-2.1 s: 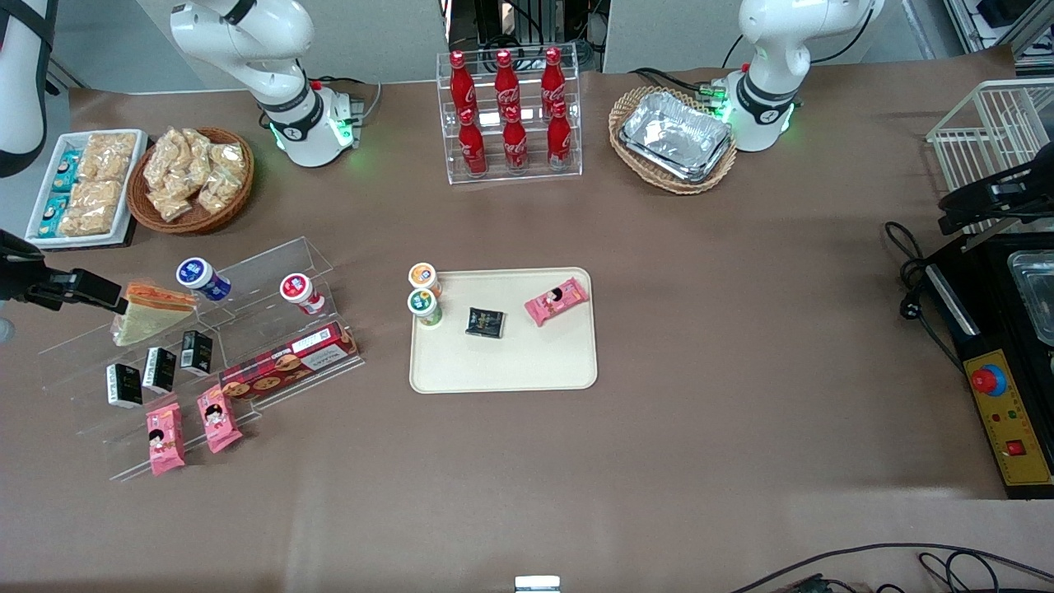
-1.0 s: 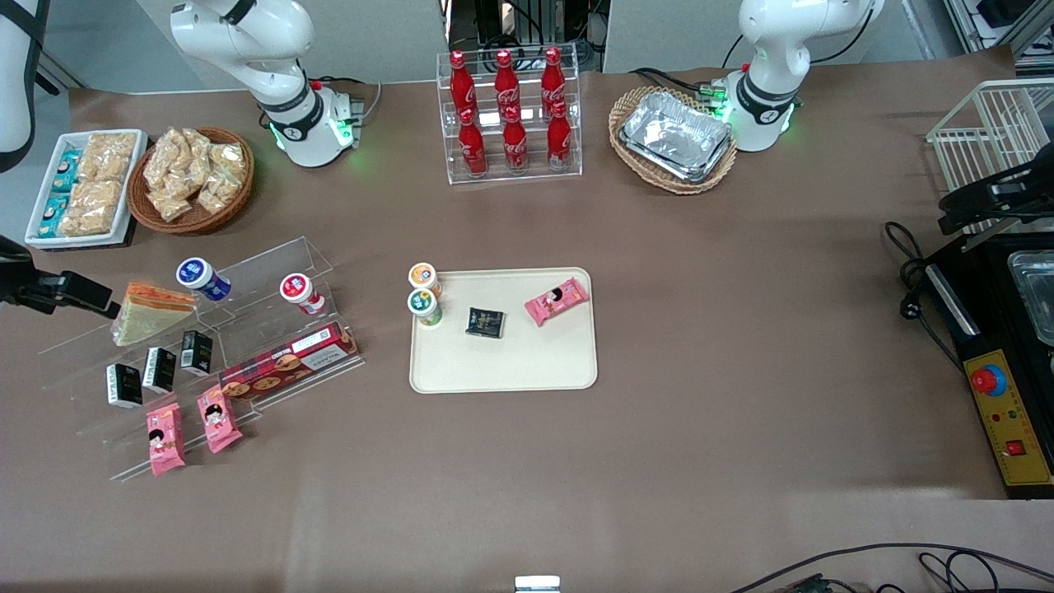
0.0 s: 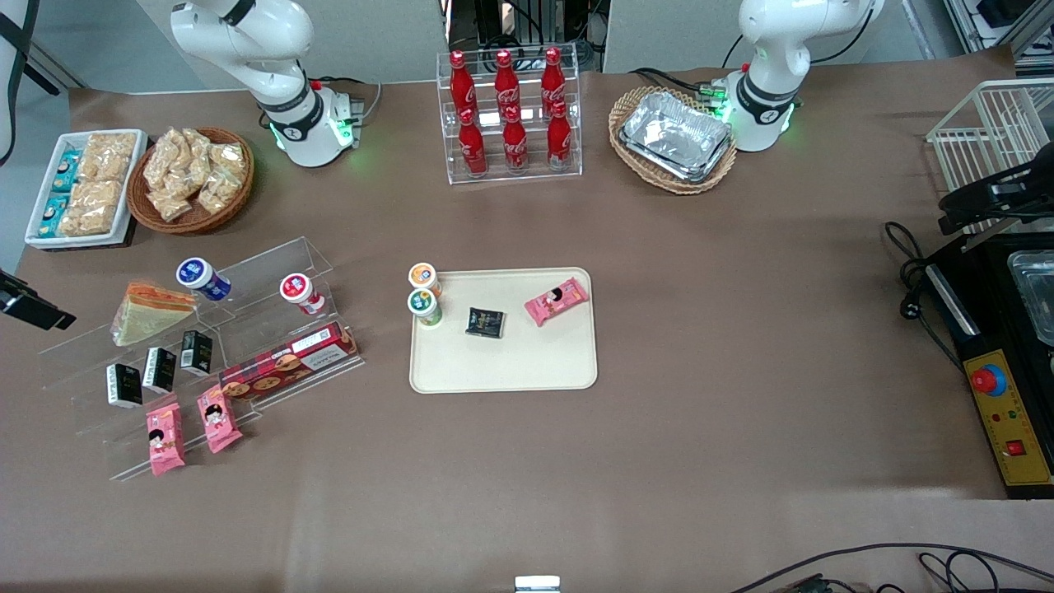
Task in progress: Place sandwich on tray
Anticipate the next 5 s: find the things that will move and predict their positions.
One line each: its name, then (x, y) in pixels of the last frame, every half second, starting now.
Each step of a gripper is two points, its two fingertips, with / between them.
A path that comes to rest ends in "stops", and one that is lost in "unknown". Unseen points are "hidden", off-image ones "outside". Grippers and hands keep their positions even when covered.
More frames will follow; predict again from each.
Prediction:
gripper: (29, 291)/(73, 322) (30, 280)/(57, 325) (24, 258)/(43, 307) (17, 263)/(27, 313) (42, 283)/(48, 331) (74, 289)/(79, 334) (105, 286)/(109, 328) (119, 287)/(122, 328) (131, 290)/(135, 331) (137, 294)/(140, 329) (141, 300)/(144, 325)

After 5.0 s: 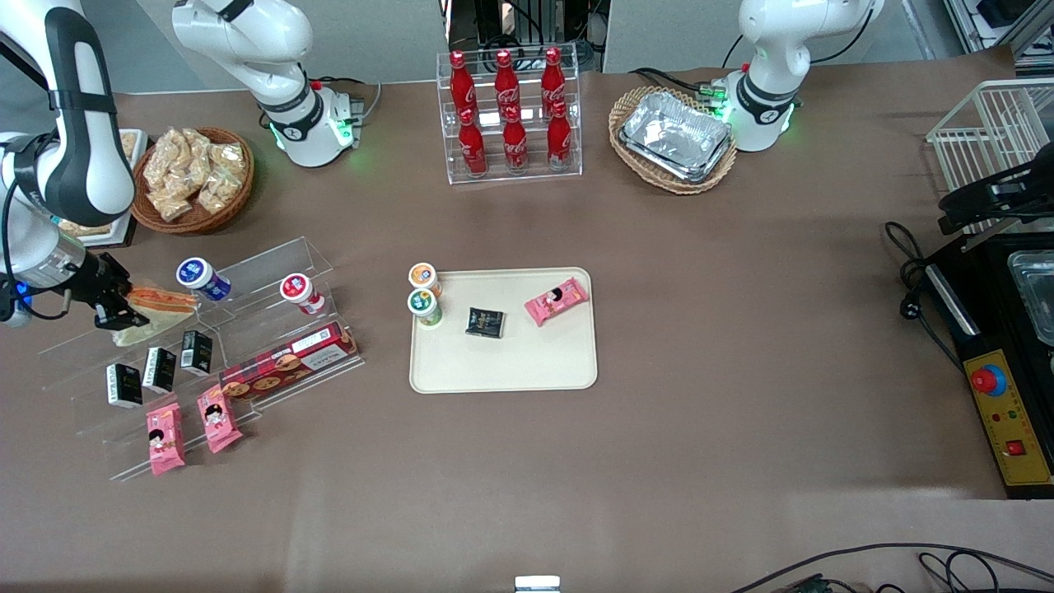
wrapped triangular sandwich: (151, 311) (116, 310) (84, 310) (82, 310) (152, 326) (256, 350) (360, 373) (459, 395) (479, 381) (495, 370) (498, 365)
gripper: (142, 301)/(144, 324) (130, 309)/(132, 322) (78, 304)/(80, 313) (75, 304)/(78, 312) (144, 319)/(148, 328) (267, 351)/(270, 361) (393, 386)/(394, 395) (459, 390)/(459, 399) (476, 380)/(476, 389) (499, 363)/(499, 371) (498, 361)/(498, 369)

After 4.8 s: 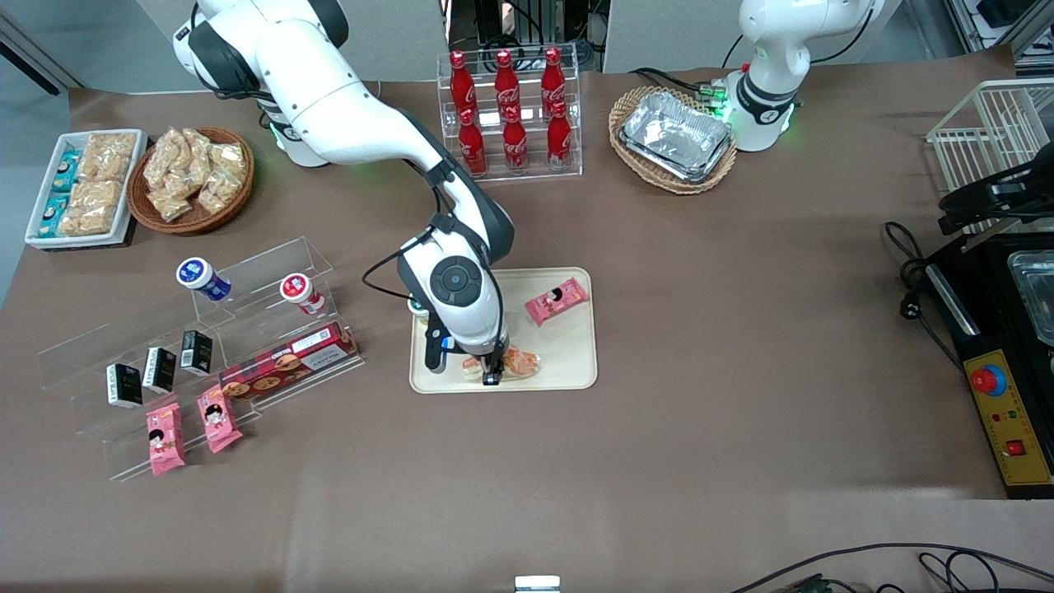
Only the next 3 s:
gripper: (500, 361)/(500, 369) (494, 362)/(494, 371) (485, 355)/(482, 393) (470, 335)/(469, 382) (398, 338)/(405, 388) (284, 342)/(317, 381) (162, 349)/(211, 363)

